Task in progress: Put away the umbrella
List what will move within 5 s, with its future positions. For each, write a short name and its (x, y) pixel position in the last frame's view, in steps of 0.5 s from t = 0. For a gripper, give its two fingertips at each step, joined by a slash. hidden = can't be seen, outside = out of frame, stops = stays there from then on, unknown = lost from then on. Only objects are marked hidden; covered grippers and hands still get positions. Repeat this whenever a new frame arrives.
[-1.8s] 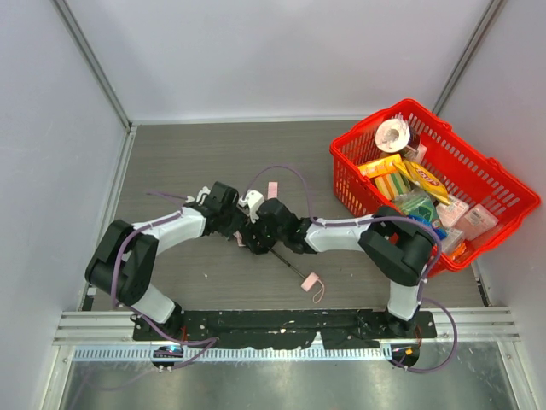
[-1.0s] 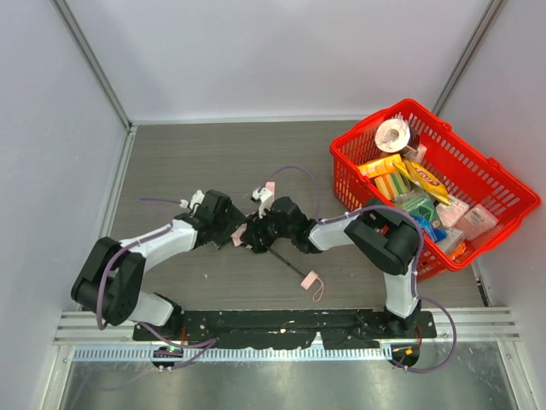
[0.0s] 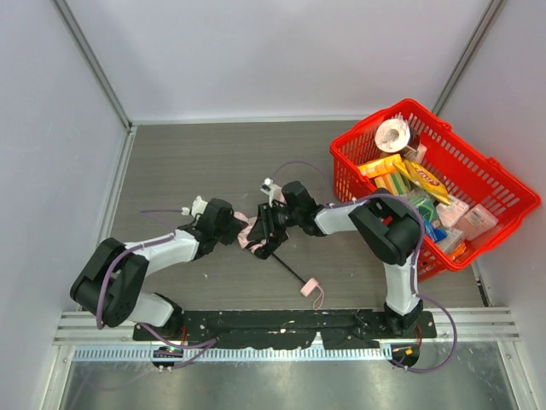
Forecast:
pink and black folding umbrella: (261, 244) (260, 244) (260, 247) (259, 248) (259, 250) stops
robot's left gripper: (240, 234)/(244, 229) (240, 234)/(246, 227) (238, 242)/(245, 234) (233, 243)/(242, 232) (225, 249)/(243, 228) (234, 241)/(245, 228) (238, 237)/(241, 233) (235, 242)/(239, 237) (235, 243)/(239, 237) (229, 250)/(244, 231) (236, 242)/(246, 231)
robot's right gripper: (248, 239)/(255, 237) (245, 247)/(260, 229) (245, 252)/(258, 234) (244, 247)/(251, 239) (241, 247)/(248, 239) (242, 247)/(248, 243) (242, 248)/(253, 241) (235, 253)/(252, 237) (240, 250)/(248, 243) (243, 250)/(249, 244) (242, 250)/(247, 247)

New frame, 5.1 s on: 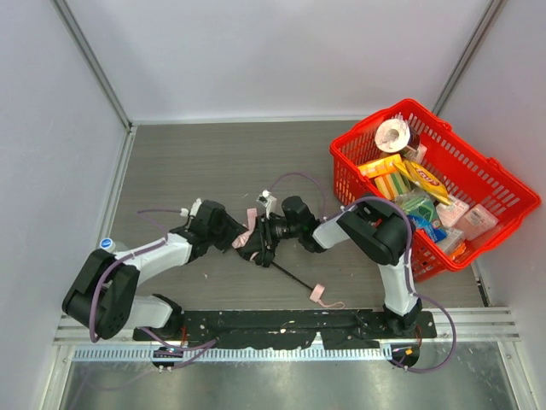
robot's right gripper: (242, 250)/(247, 247) (240, 248)/(253, 239) (241, 258)/(255, 239) (247, 243)/(252, 238) (244, 240)/(249, 234) (240, 243)/(244, 240) (240, 246)/(253, 234) (243, 253)/(256, 237) (242, 250)/(251, 239) (244, 248)/(250, 241) (244, 250)/(250, 246)

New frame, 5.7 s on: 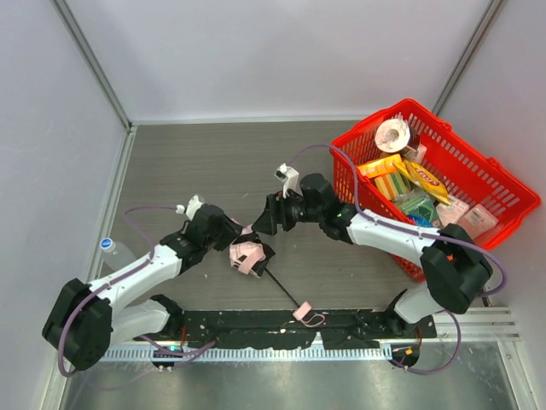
pink and black folding umbrella: (258, 262) (258, 240) (257, 239) (258, 232) (259, 222) (259, 217) (261, 230) (264, 240) (264, 240) (265, 250) (264, 256)
robot's left gripper: (235, 235)/(242, 228) (234, 211)/(241, 205) (232, 208)/(239, 202) (230, 202)/(236, 195) (229, 197)/(232, 188) (228, 198)/(231, 189) (233, 207)/(237, 199) (238, 213)/(243, 206) (241, 214)/(246, 207) (239, 226)/(244, 217) (238, 240)/(243, 231)
robot's right gripper: (253, 228)/(265, 221) (254, 242)/(269, 232) (273, 225)/(274, 224) (249, 231)/(249, 231) (254, 230)/(254, 230) (262, 230)/(268, 226) (259, 230)/(278, 211) (244, 228)/(259, 211) (239, 234)/(254, 218) (247, 234)/(263, 218) (242, 249)/(254, 234)

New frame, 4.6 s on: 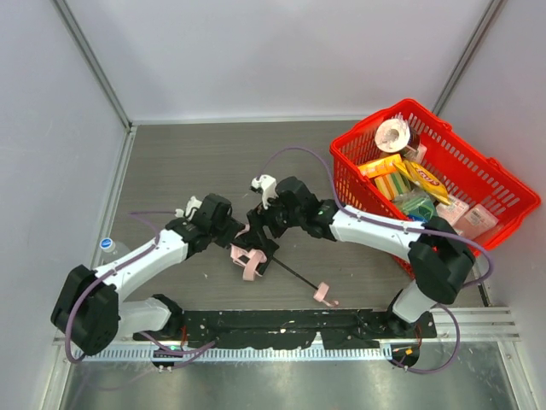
robot's left gripper: (238, 235)/(244, 226) (237, 242)/(242, 233) (233, 247)/(237, 238) (230, 250)/(240, 230) (228, 247)/(245, 227) (238, 234)/(241, 230) (237, 241)/(241, 234) (237, 245)/(241, 238) (236, 245)/(239, 237) (229, 251)/(245, 229) (239, 245)/(253, 228)
robot's right gripper: (248, 240)/(263, 224) (241, 253)/(254, 236) (242, 258)/(252, 242) (241, 254)/(248, 243) (241, 253)/(247, 247) (242, 251)/(247, 247) (239, 257)/(249, 246) (241, 259)/(253, 243) (242, 252)/(248, 243) stops

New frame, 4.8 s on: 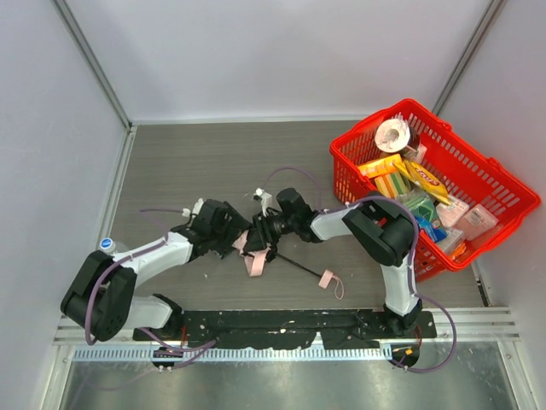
pink and black folding umbrella: (264, 249) (268, 247) (270, 248) (269, 250) (270, 250) (272, 249) (272, 247) (269, 239) (268, 212) (267, 185) (268, 170)
robot's left gripper: (235, 247)/(252, 226) (247, 236)/(251, 231) (250, 237)/(256, 229) (247, 240)/(253, 231) (242, 243)/(253, 230) (246, 243)/(260, 228) (250, 241)/(257, 232) (244, 221)/(250, 213) (238, 178)/(243, 171) (236, 162)/(238, 155) (238, 155)/(235, 147)
robot's right gripper: (244, 252)/(249, 248) (246, 247)/(250, 246) (246, 251)/(258, 242) (252, 245)/(258, 240) (250, 249)/(256, 243) (253, 250)/(258, 245) (251, 253)/(255, 249) (249, 239)/(264, 229) (267, 215)/(281, 206) (250, 224)/(262, 211) (234, 215)/(234, 215)

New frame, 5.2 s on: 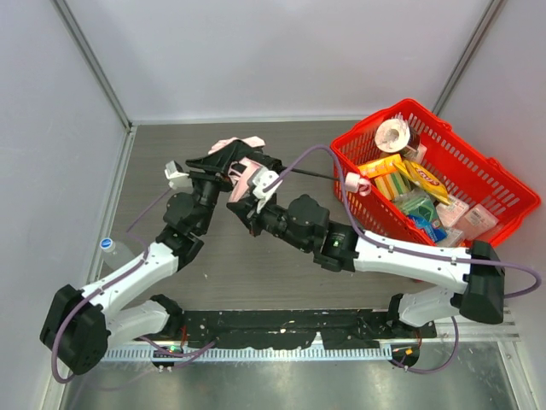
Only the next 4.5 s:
pink and black folding umbrella: (268, 164) (271, 168) (273, 165) (276, 167) (280, 180) (283, 182) (284, 191) (286, 203) (282, 236) (279, 243)
robot's left gripper: (242, 150)/(236, 142) (252, 159)/(244, 148) (253, 145)/(241, 136) (257, 136)/(246, 130) (262, 147)/(253, 142) (268, 149)/(258, 144) (272, 156)/(262, 150) (277, 166)/(267, 159) (269, 207)/(269, 198) (260, 217)/(264, 209)
robot's right gripper: (228, 205)/(228, 205) (245, 197)/(246, 196) (267, 229)/(281, 217) (281, 235)/(297, 242) (264, 215)/(262, 239) (250, 214)/(246, 237) (250, 210)/(246, 231) (256, 209)/(256, 209) (284, 197)/(283, 197) (283, 204)/(283, 204)

